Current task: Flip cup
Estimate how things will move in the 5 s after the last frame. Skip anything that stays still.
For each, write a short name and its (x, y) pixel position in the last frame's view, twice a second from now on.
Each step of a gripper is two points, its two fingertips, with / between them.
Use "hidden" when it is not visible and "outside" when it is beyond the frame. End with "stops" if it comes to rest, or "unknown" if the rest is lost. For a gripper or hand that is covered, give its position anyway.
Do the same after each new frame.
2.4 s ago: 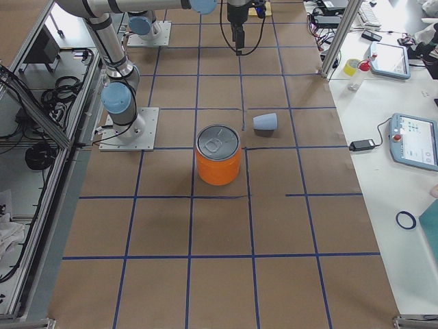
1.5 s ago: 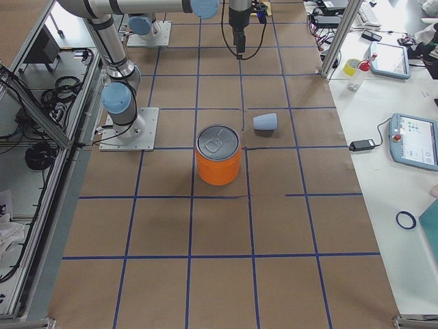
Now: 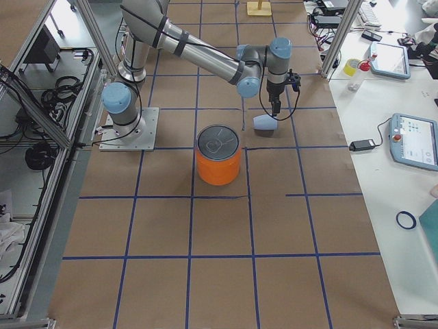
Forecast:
light blue cup: (266, 122) (266, 122) (266, 121) (266, 113) (267, 105) (264, 93) (258, 76) (251, 59) (246, 57) (243, 60) (243, 61)
robot's right gripper: (271, 103)/(274, 116) (272, 112)/(275, 125) (272, 115)/(274, 129) (270, 117)/(272, 130) (272, 115)/(274, 127) (270, 87)/(274, 98) (262, 64)/(270, 73) (249, 52)/(260, 56) (240, 52)/(253, 52) (237, 59)/(250, 59) (237, 60)/(250, 60)

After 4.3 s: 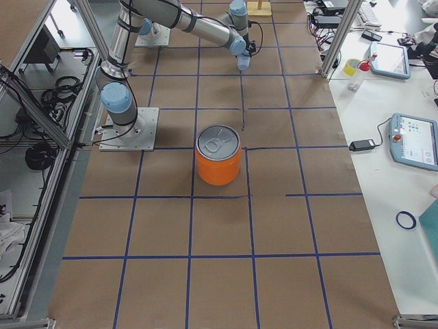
robot's left gripper: outside outside outside outside outside (245, 8)/(248, 14) (250, 29)/(253, 32) (246, 43)/(249, 46) (245, 51)/(247, 54) (245, 57)/(247, 59) (247, 59)/(248, 61)
robot's right gripper: (238, 58)/(251, 58) (237, 60)/(250, 60) (237, 58)/(252, 58) (241, 49)/(256, 49) (247, 48)/(263, 53) (239, 41)/(251, 50) (232, 41)/(239, 53) (235, 45)/(237, 57) (236, 46)/(237, 58) (238, 43)/(239, 57) (239, 43)/(239, 58)

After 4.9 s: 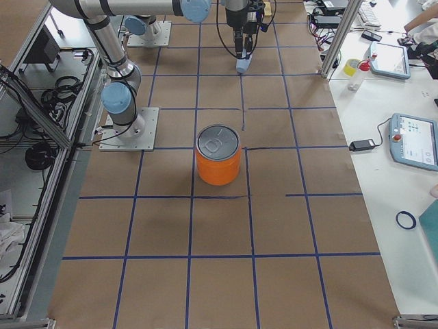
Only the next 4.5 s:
light blue cup: (244, 62) (250, 53) (256, 44) (265, 28) (269, 20) (267, 22) (265, 26) stops
robot's left gripper: (246, 59)/(247, 61) (249, 57)/(250, 58) (258, 46)/(258, 47) (268, 29)/(268, 30) (271, 23)/(271, 23) (268, 25)/(268, 26) (267, 28)/(267, 29) (265, 28)/(265, 31) (262, 11)/(261, 20) outside

